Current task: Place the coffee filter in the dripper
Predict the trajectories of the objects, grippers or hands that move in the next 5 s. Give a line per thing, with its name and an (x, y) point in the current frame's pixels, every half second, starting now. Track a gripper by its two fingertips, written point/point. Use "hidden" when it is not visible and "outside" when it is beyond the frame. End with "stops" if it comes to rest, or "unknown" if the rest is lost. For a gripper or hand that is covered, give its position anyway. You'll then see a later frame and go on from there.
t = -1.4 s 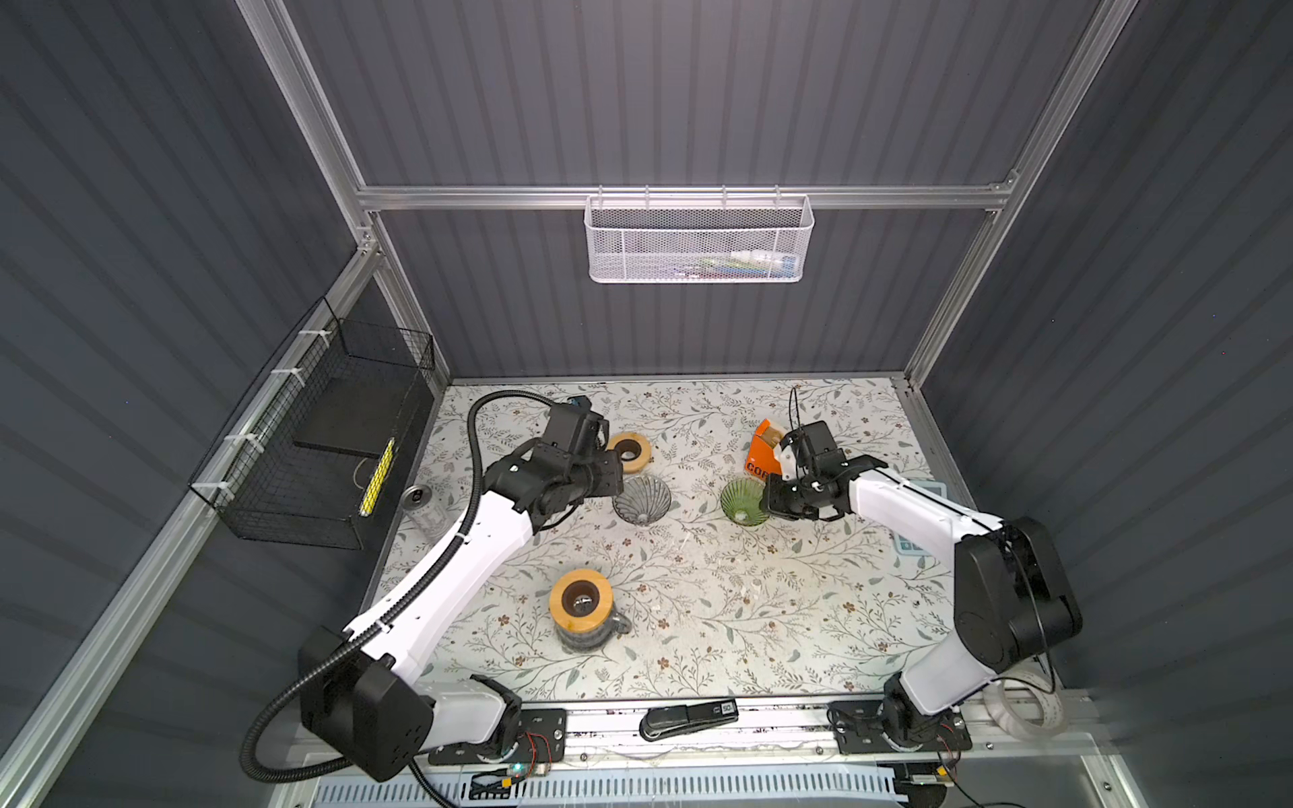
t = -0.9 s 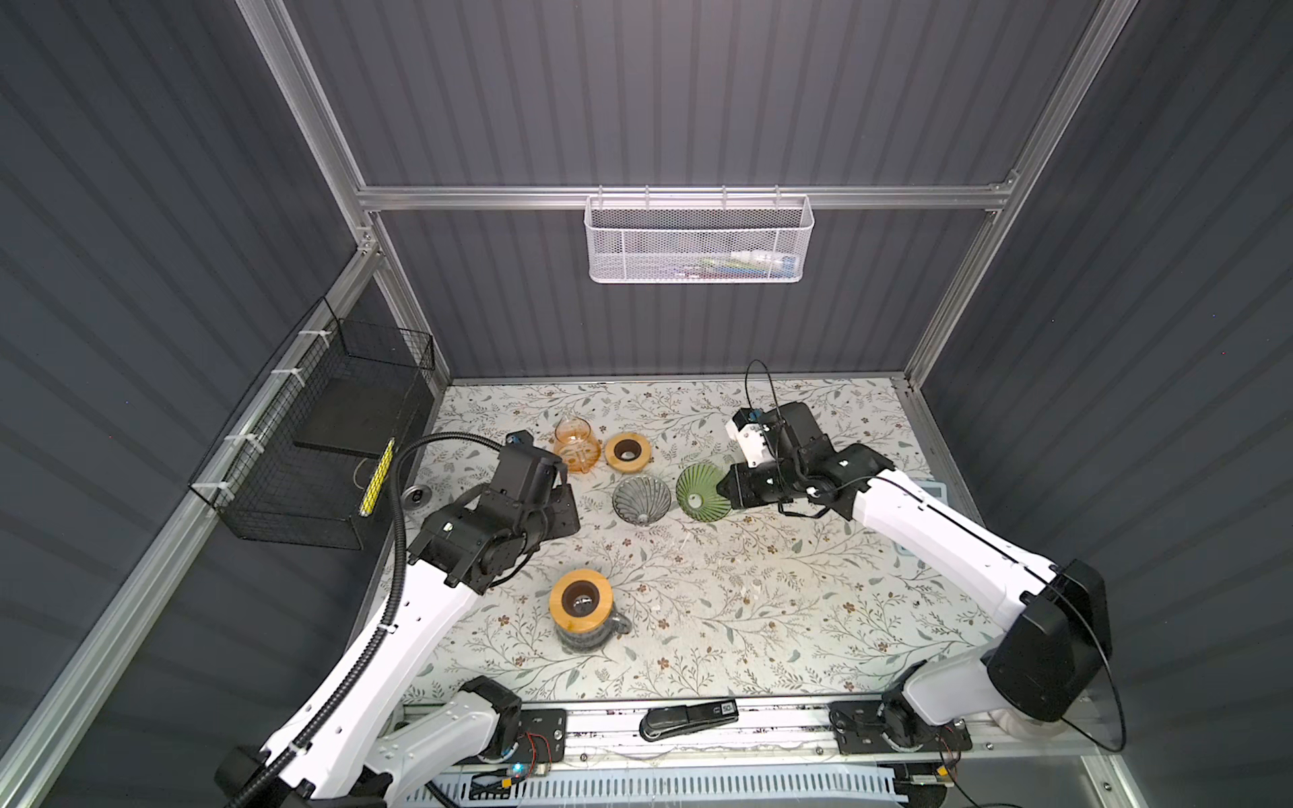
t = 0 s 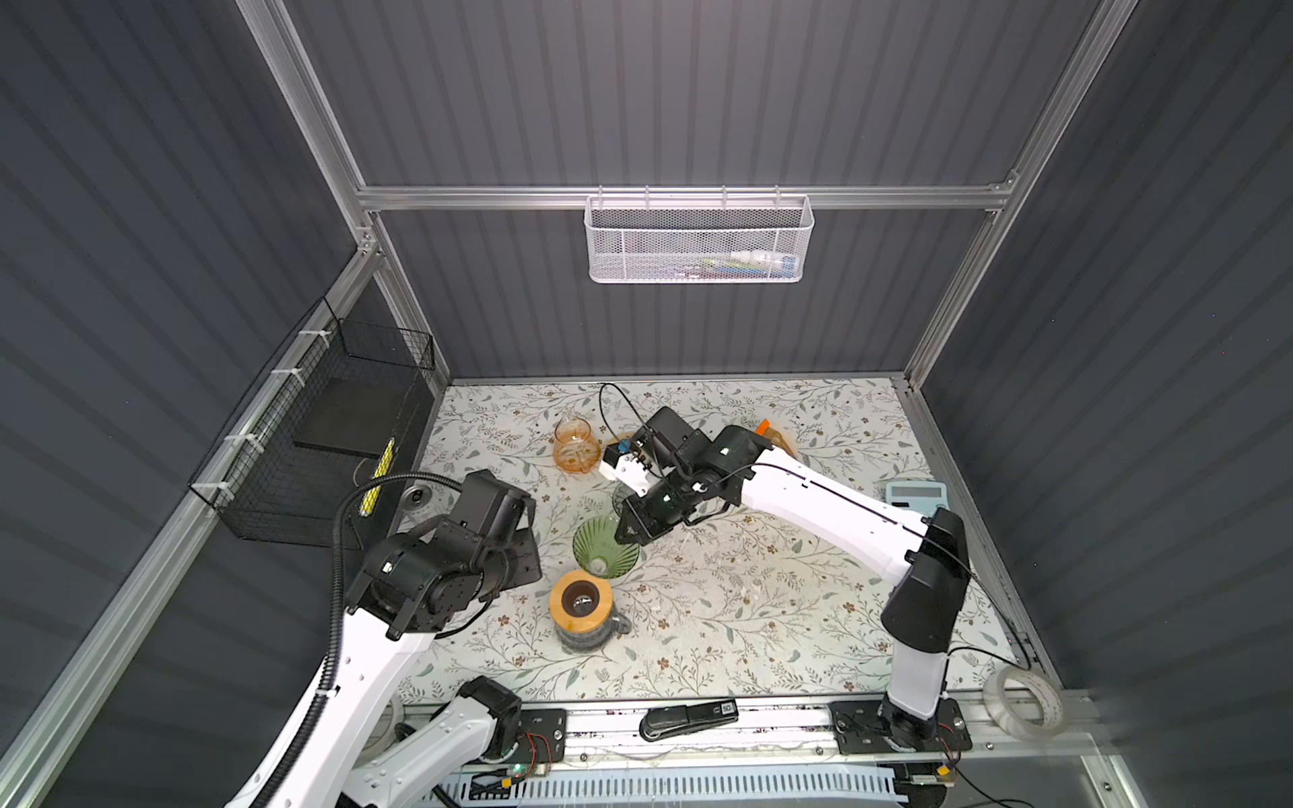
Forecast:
green ribbed glass dripper: (604, 545) (597, 558) (590, 571) stops
robot's left gripper: (505, 560)/(535, 552) (502, 571)/(531, 562) (518, 568)/(547, 560) (533, 576)/(558, 569) (541, 581)/(556, 576) (547, 585)/(555, 583) (550, 587)/(552, 586) stops
robot's right gripper: (618, 540)/(619, 540) (601, 563)/(602, 563) (599, 571)/(601, 570) (594, 574)/(598, 571) (586, 573)/(595, 568) (585, 574)/(597, 567) (596, 578)/(606, 572) (601, 575)/(604, 574) stops

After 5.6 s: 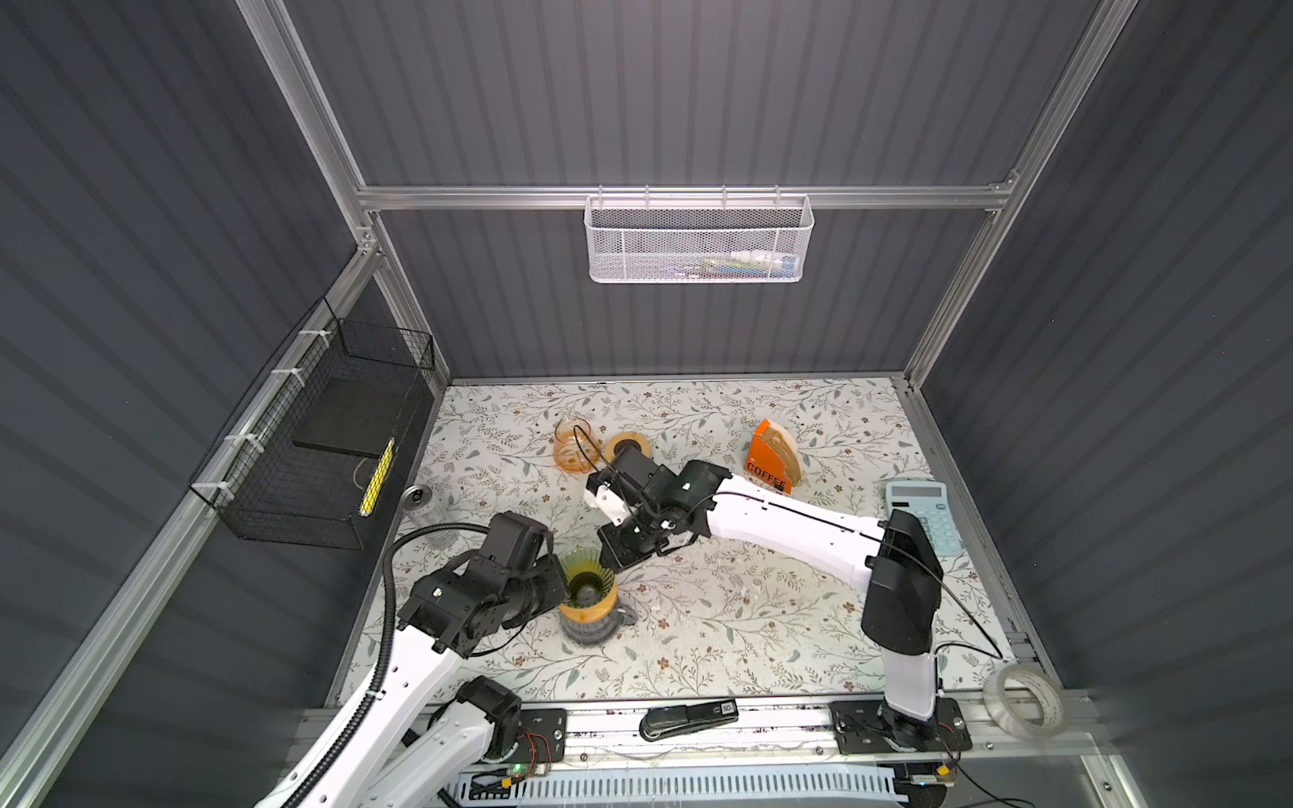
robot's left gripper: (561, 590)/(562, 590) (561, 588)/(562, 588) (561, 590)/(563, 589) (561, 588)/(562, 588) (557, 590)/(559, 589) (550, 595)/(558, 591) (544, 591)/(561, 584) (541, 569)/(559, 562) (550, 522)/(567, 515) (580, 498)/(597, 492) (593, 486)/(610, 480)
robot's right gripper: (602, 567)/(604, 566) (602, 566)/(603, 566) (601, 567)/(603, 566) (601, 566)/(603, 565) (598, 570)/(602, 568) (591, 580)/(600, 575) (586, 574)/(598, 567) (594, 545)/(607, 537) (714, 493)/(725, 490) (792, 488)/(800, 487) (790, 477)/(797, 477)

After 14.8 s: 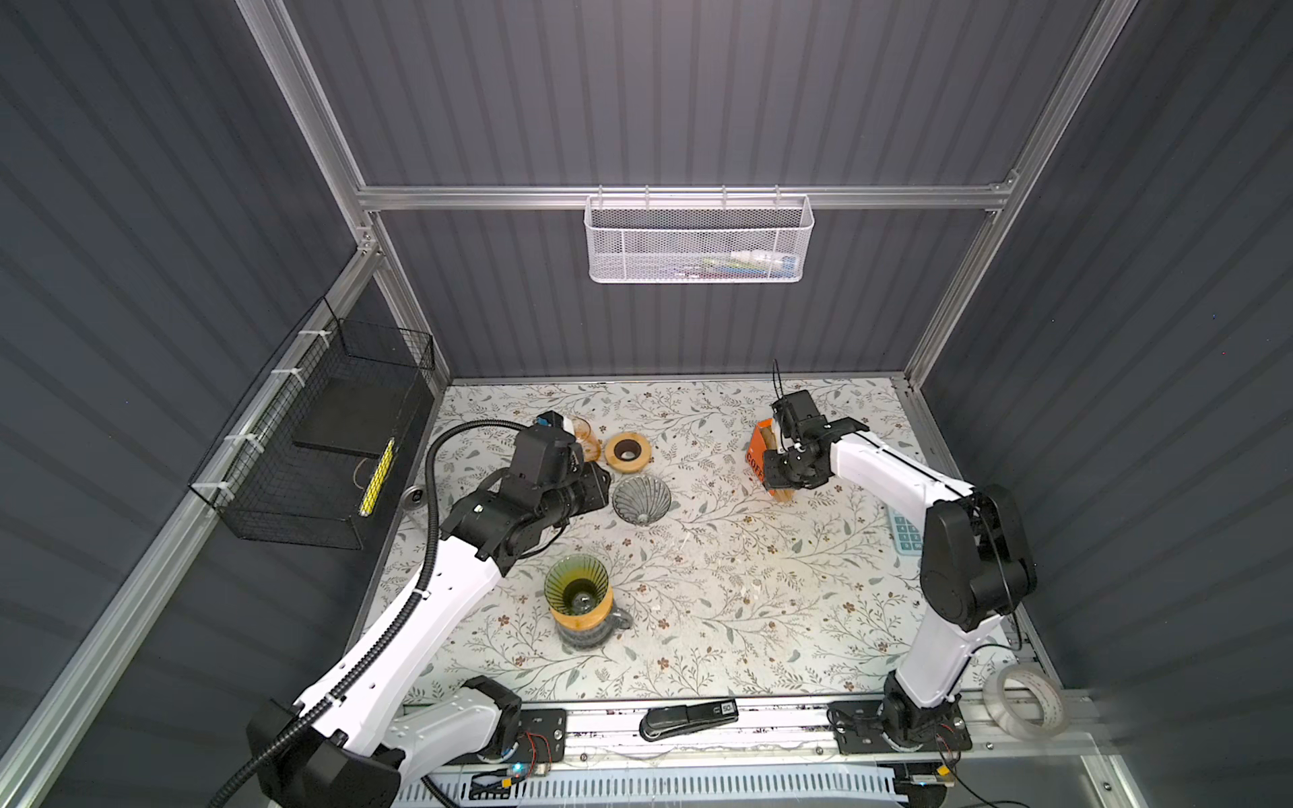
brown paper coffee filter: (780, 469) (782, 471) (778, 477) (766, 485) (695, 494) (626, 533) (596, 579) (584, 588) (584, 586) (587, 580) (590, 576)
robot's left gripper: (592, 483)/(610, 478) (590, 482)/(608, 477) (590, 482)/(607, 477) (583, 486)/(601, 481) (548, 519)/(568, 513) (493, 565)/(516, 558) (484, 583)/(507, 575) (490, 578)/(513, 571) (501, 577)/(524, 571) (521, 573)/(541, 568) (557, 558)/(576, 555)
robot's right gripper: (776, 478)/(777, 478) (777, 481)/(777, 481) (781, 485)/(781, 485) (764, 491)/(764, 491) (702, 480)/(702, 480) (630, 551)/(631, 551) (603, 589)/(603, 588) (591, 589)/(593, 587) (579, 587)/(590, 575) (577, 576)/(587, 565) (649, 527)/(661, 521)

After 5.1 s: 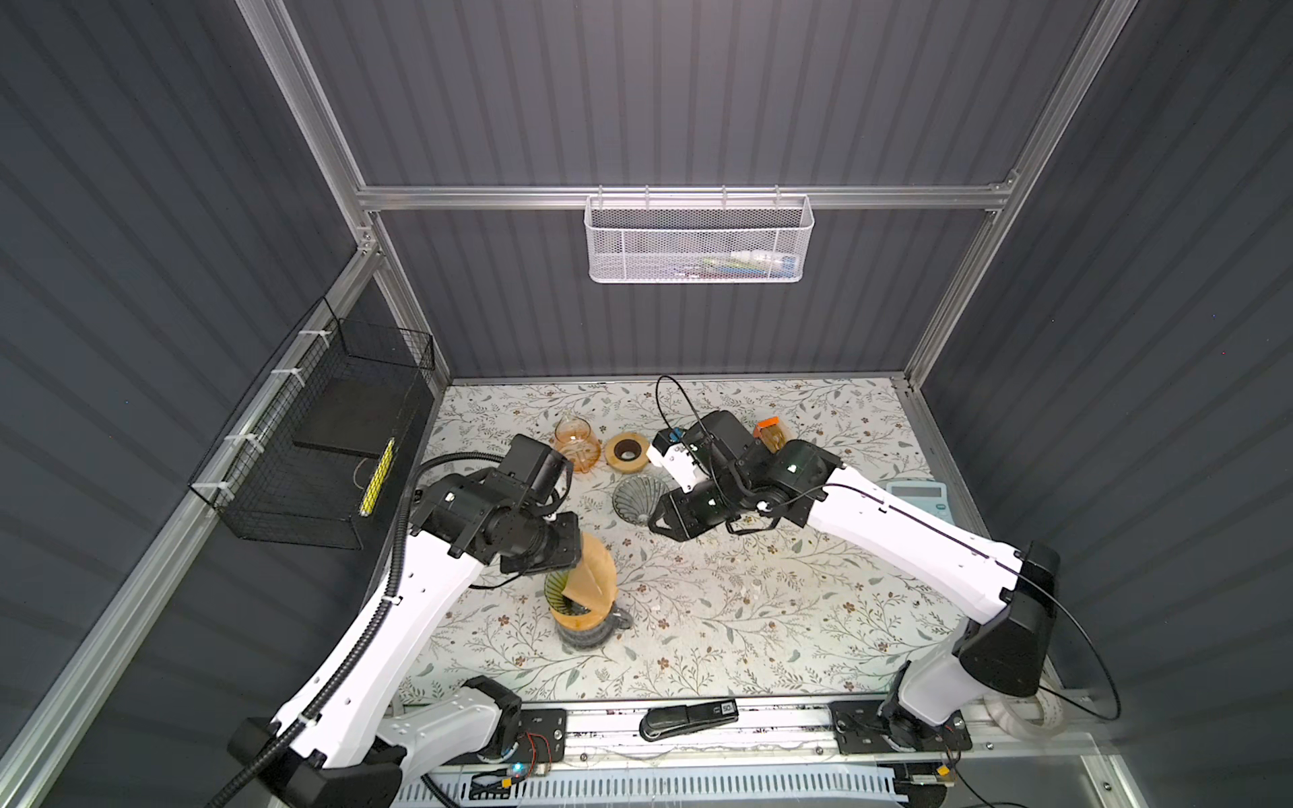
robot's left gripper: (560, 558)/(579, 555) (567, 558)/(586, 556) (555, 574)/(573, 572) (548, 587)/(566, 585) (543, 594)/(560, 592) (541, 597)/(559, 595) (537, 602)/(555, 600) (536, 606)/(553, 603) (534, 603)/(552, 601) (542, 580)/(558, 578) (551, 581)/(563, 579)
robot's right gripper: (650, 528)/(663, 521) (640, 529)/(653, 523) (610, 544)/(624, 536) (593, 561)/(605, 552) (595, 562)/(606, 554) (596, 566)/(606, 558) (597, 564)/(607, 556) (599, 568)/(608, 560) stops

